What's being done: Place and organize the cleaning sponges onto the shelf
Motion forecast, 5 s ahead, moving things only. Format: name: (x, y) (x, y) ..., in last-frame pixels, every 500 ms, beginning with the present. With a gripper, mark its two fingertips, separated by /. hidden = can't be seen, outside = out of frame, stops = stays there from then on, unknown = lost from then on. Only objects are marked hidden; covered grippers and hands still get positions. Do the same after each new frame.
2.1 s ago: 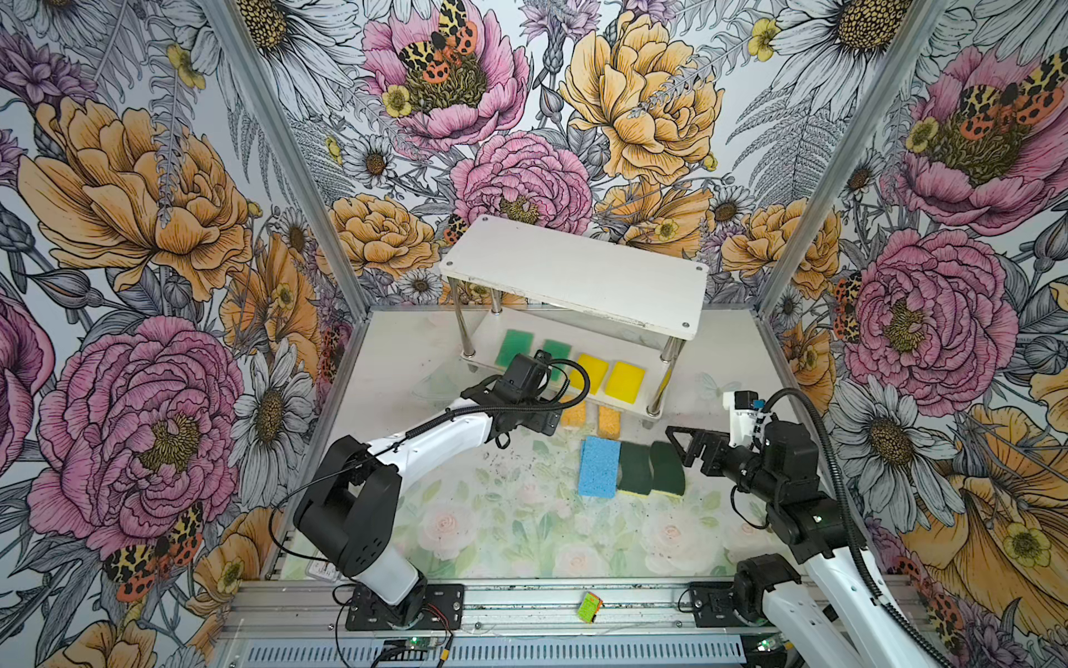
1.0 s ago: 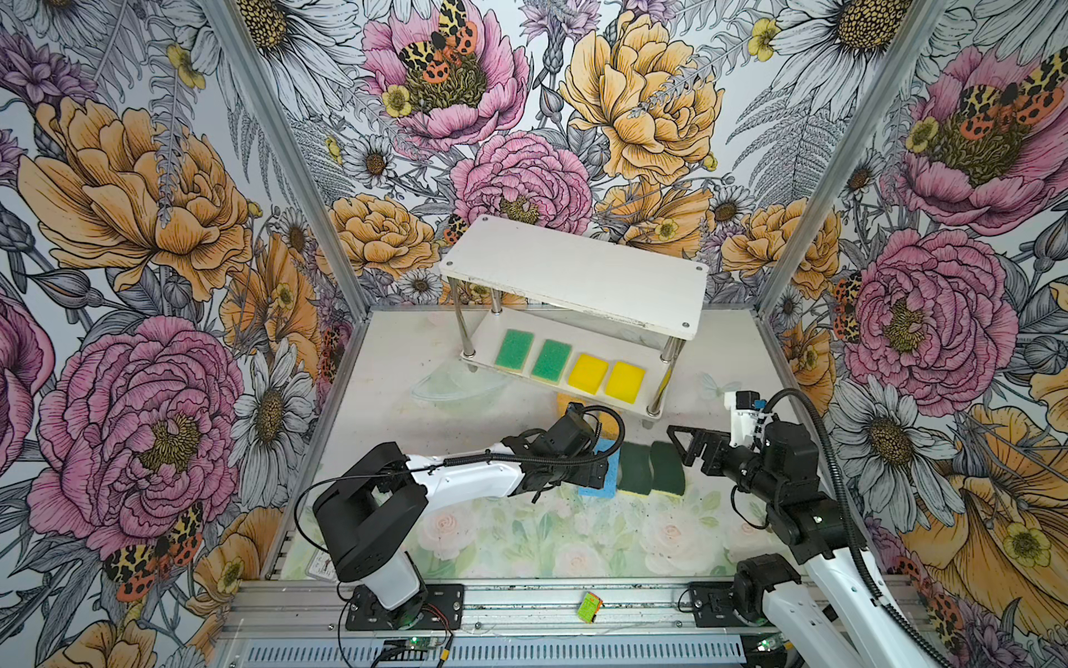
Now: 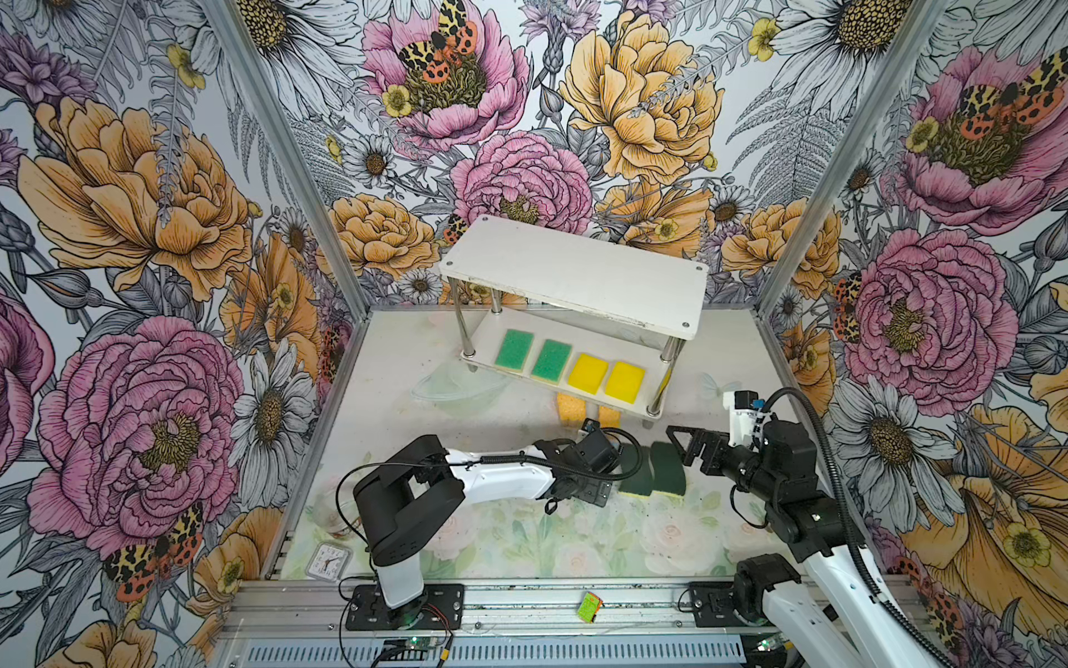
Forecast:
left gripper: (582, 464)/(612, 473) (570, 462)/(602, 470) (557, 459)/(591, 468) (557, 461)/(591, 469) (556, 462)/(591, 470) (555, 462)/(590, 471) (552, 462)/(588, 470) (550, 460)/(585, 469) (549, 458)/(584, 467) (554, 439)/(589, 447) (562, 404)/(599, 413)

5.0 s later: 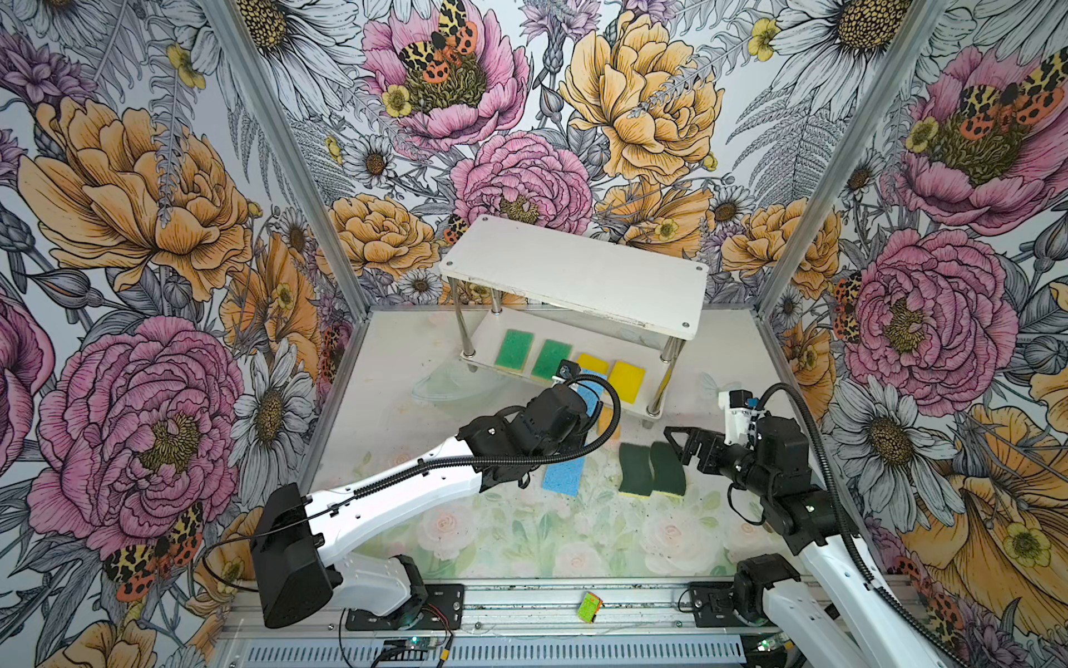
blue sponge: (582, 406) (601, 329) (630, 268) (664, 262) (671, 263) (670, 269) (669, 272) (664, 283) stops
left gripper: (561, 409)/(597, 417) (576, 336)/(616, 345) (605, 281)/(645, 292) (639, 274)/(675, 285) (646, 275)/(681, 285) (646, 279)/(681, 290) (646, 282)/(681, 292) (643, 289)/(679, 299) (641, 292)/(678, 302) (638, 291)/(680, 302) (624, 289)/(666, 301)

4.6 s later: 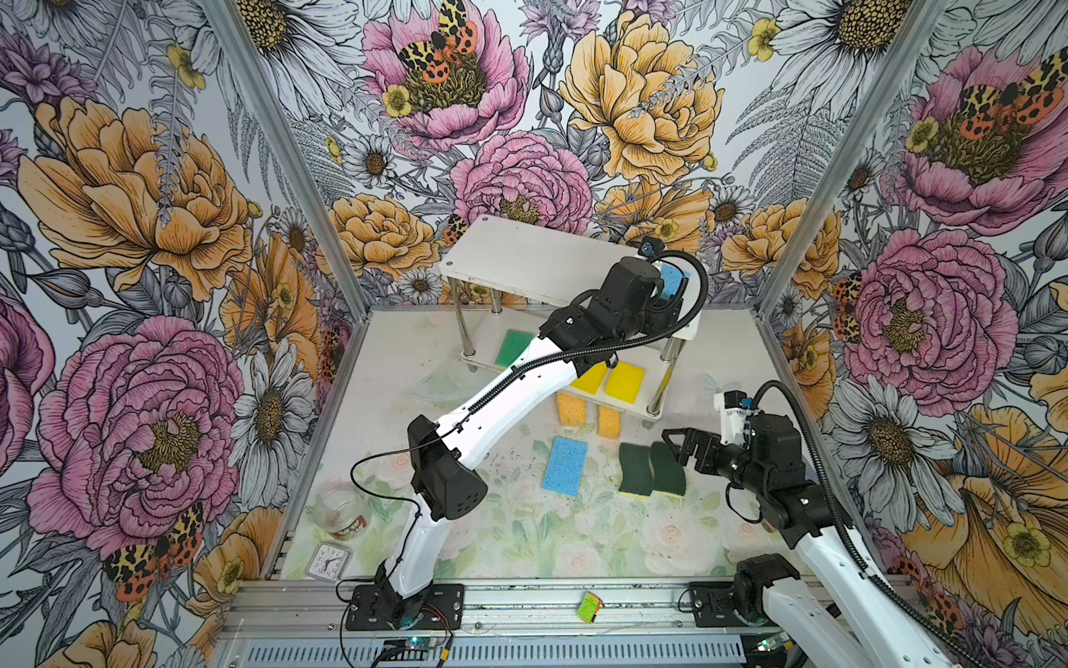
left gripper: (637, 291)/(681, 302) (619, 289)/(660, 300) (590, 310)/(628, 321) (549, 398)/(581, 407) (550, 442)/(582, 450) (554, 455)/(589, 463) (559, 463)/(594, 471) (559, 464)/(594, 473) (555, 464)/(590, 473) stops

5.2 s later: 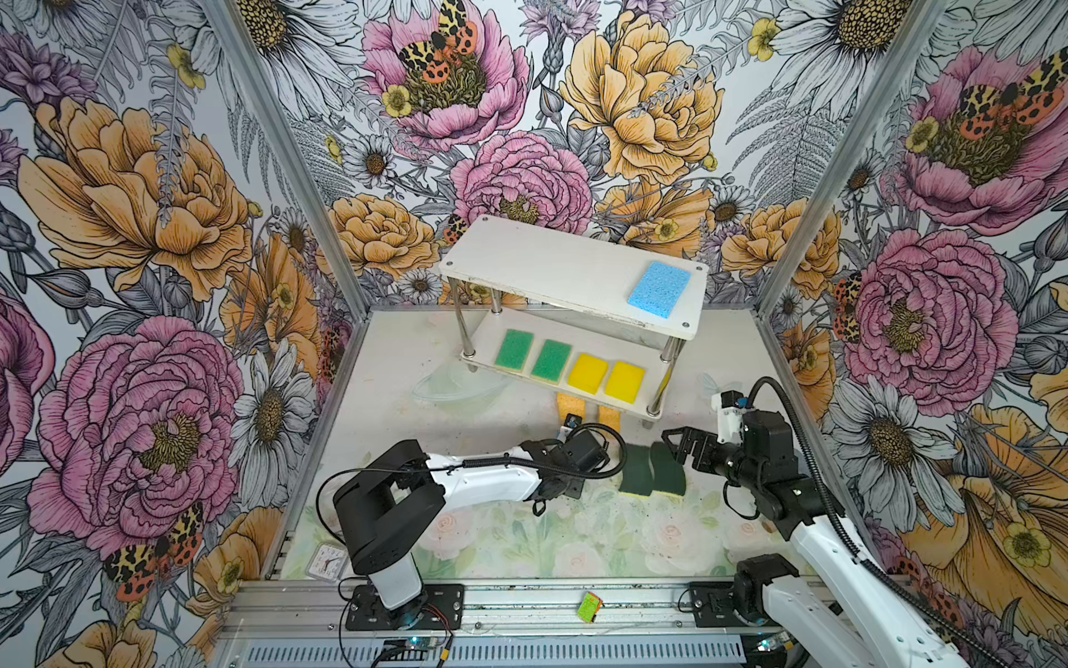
blue sponge: hidden hidden hidden hidden hidden hidden hidden hidden (565, 409) (564, 327) (584, 235)
left gripper: (549, 463)/(584, 471) (549, 463)/(584, 471) (549, 463)/(584, 471) (548, 465)/(583, 473) (546, 467)/(581, 475) (546, 468)/(581, 476) (544, 465)/(579, 473) (543, 457)/(578, 465) (545, 412)/(581, 421) (541, 337)/(581, 346) (562, 252)/(604, 261)

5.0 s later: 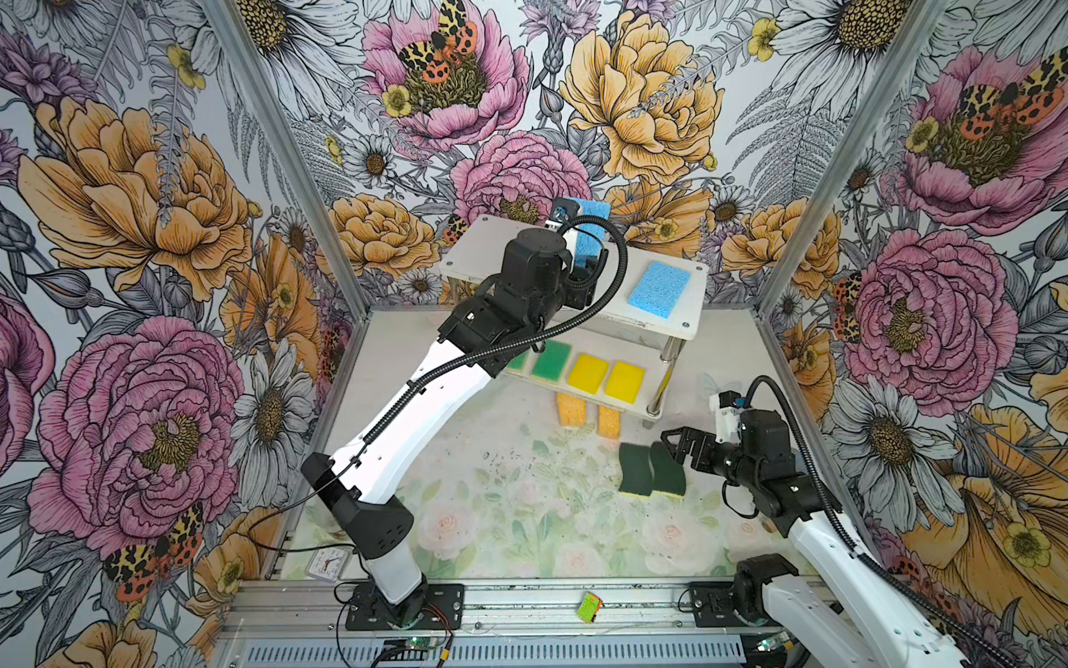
blue sponge: (584, 235) (607, 259) (611, 261) (618, 267) (615, 276) stops
left gripper: (562, 252)/(604, 261) (584, 269)/(622, 279) (587, 271)/(626, 281) (596, 275)/(633, 285) (595, 280)/(631, 290) (593, 281)/(632, 291) (591, 278)/(636, 287) (591, 276)/(639, 284) (564, 298)/(608, 306) (524, 340)/(560, 348) (524, 387)/(557, 395)

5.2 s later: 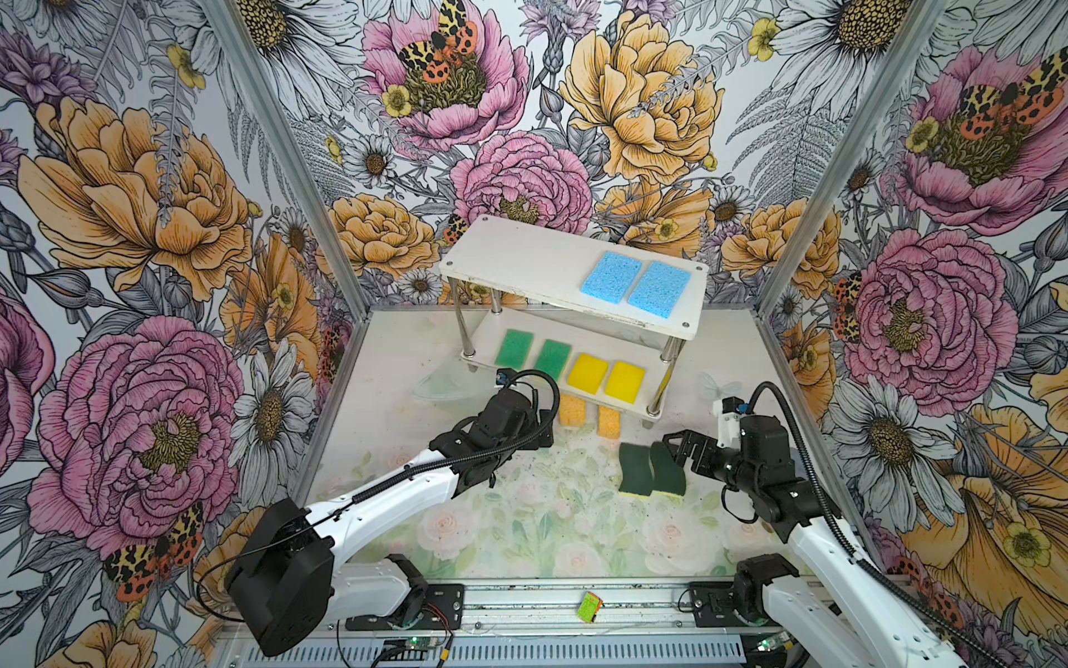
dark green sponge: (636, 468) (636, 468) (636, 468) (636, 468) (636, 468) (633, 468) (618, 468) (594, 468) (579, 468) stops
dark green sponge: (667, 468) (667, 468) (667, 468) (667, 468) (667, 468) (665, 467) (649, 466) (625, 466) (611, 466) stops
left gripper: (524, 406)/(556, 414) (538, 415)/(568, 423) (552, 423)/(580, 431) (555, 424)/(584, 432) (557, 427)/(585, 435) (553, 429)/(581, 438) (546, 430)/(574, 439) (540, 435)/(568, 444) (538, 440)/(566, 450) (548, 444)/(574, 458) (556, 446)/(582, 463)
right gripper: (662, 436)/(681, 466) (663, 437)/(680, 467) (664, 440)/(679, 468) (663, 444)/(676, 471) (659, 446)/(669, 473) (648, 446)/(652, 476) (630, 445)/(633, 476) (607, 446)/(610, 478) (595, 446)/(597, 477) (604, 441)/(608, 470) (616, 438)/(621, 466)

